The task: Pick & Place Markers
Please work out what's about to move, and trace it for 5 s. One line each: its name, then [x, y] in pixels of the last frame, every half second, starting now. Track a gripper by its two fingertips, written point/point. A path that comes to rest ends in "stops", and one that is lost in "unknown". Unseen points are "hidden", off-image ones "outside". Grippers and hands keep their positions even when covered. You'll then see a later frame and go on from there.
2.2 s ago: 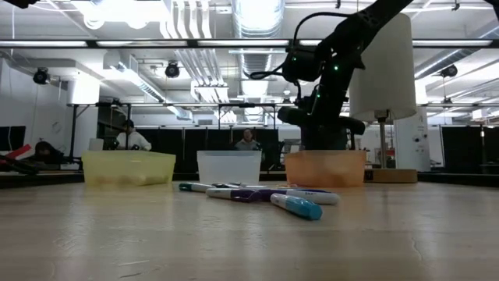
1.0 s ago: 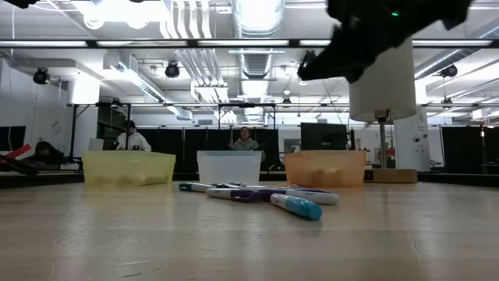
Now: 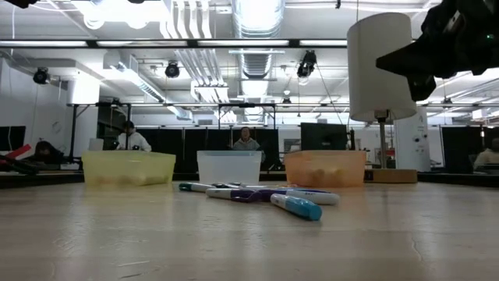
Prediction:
purple-capped marker: [234, 194] [234, 194] [234, 194] [234, 194] [234, 194] [234, 194] [233, 188] [231, 156] [229, 124] [229, 125] [230, 134]
robot's left gripper: outside outside outside [225, 91]/[219, 86] [228, 149]/[217, 155] [232, 183]/[219, 190] [220, 192]/[213, 195] [202, 190]/[200, 191] [214, 128]/[214, 129] [218, 122]/[219, 123] [226, 129]/[227, 129]

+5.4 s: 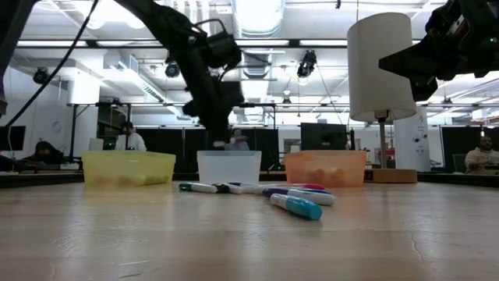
purple-capped marker: [230, 141] [229, 169] hidden hidden hidden hidden hidden hidden hidden hidden hidden
green-capped marker: [198, 187] [198, 187] [198, 187] [198, 187] [198, 187] [198, 188] [198, 188] [198, 182] [209, 161] [220, 137] [227, 141]
robot's left gripper: [225, 139]/[227, 139] [224, 156]/[226, 156] [216, 153]/[222, 154] [219, 139]/[219, 141] [201, 152]/[196, 152] [194, 177]/[188, 179] [198, 185]/[193, 188] [198, 188]/[197, 189] [206, 163]/[205, 164] [223, 127]/[223, 128] [230, 140]/[230, 140]

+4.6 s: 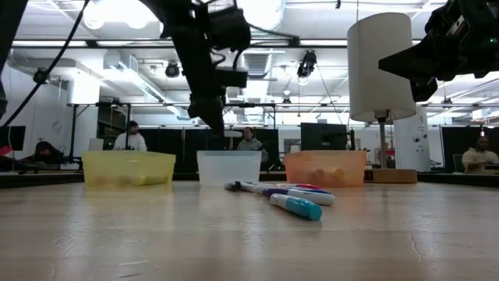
green-capped marker: [222, 133] [228, 143] hidden hidden hidden hidden hidden hidden hidden hidden hidden
teal-capped marker: [296, 206] [296, 206] [296, 206] [296, 206] [296, 206] [308, 205] [320, 203] [322, 187] [307, 127] [277, 120] [246, 112]
robot's left gripper: [220, 131]/[220, 132] [227, 142]/[228, 142] [227, 143]/[230, 143] [244, 136]/[245, 133] [269, 114]/[263, 108] [286, 166]/[276, 166] [291, 206]/[281, 209] [291, 202]/[290, 202] [282, 108]/[281, 108] [240, 81]/[240, 81] [228, 104]/[229, 104]

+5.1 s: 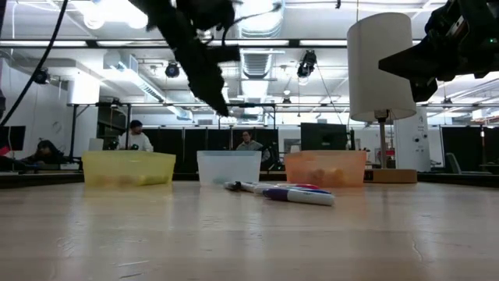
teal-capped marker: [240, 111] [236, 135] [232, 160] [228, 180] stops
robot's left gripper: [225, 112]/[225, 112] [223, 136]/[224, 136] [222, 158]/[223, 158] [225, 154]/[227, 154] [234, 127]/[238, 126] [256, 60]/[258, 54] [248, 8]/outside [239, 19]/[236, 1] [232, 61]/[230, 48] [276, 100]/[278, 88] [302, 110]/[303, 105]

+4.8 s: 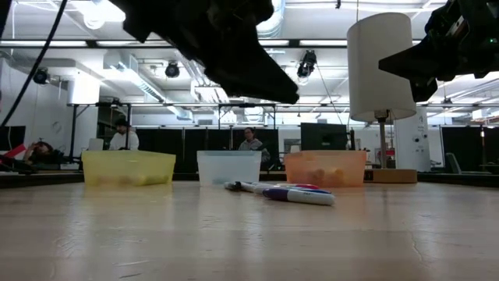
purple-capped marker: [298, 197] [300, 196] [303, 196] [294, 197] [281, 197] [282, 197] [283, 197] [281, 197] [280, 197] [279, 197] [271, 185]
blue-capped marker: [293, 193] [296, 193] [299, 193] [295, 193] [288, 194] [288, 194] [287, 194] [284, 194] stops
robot's left gripper: [290, 99]/[289, 92] [296, 171]/[295, 172] [295, 194]/[295, 197] [289, 197]/[288, 200] [279, 186]/[277, 194] [278, 176]/[276, 186] [281, 183]/[279, 190] [276, 180]/[273, 186] [271, 190]/[269, 194] [264, 199]/[262, 202] [259, 202]/[258, 203]

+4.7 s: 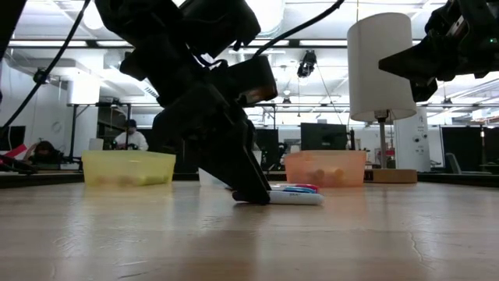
purple-capped marker: [278, 197] [266, 177] [245, 130] [230, 131] [222, 164] hidden hidden hidden hidden hidden hidden
robot's left gripper: [258, 203]/[255, 206] [254, 193]/[254, 193] [234, 105]/[234, 106] [221, 130]/[221, 131] [220, 162]/[220, 162] [219, 169]/[220, 170] [224, 157]/[228, 159] [254, 114]/[257, 115] [266, 109]/[269, 106] [268, 144]/[270, 141] [265, 196]/[267, 198]

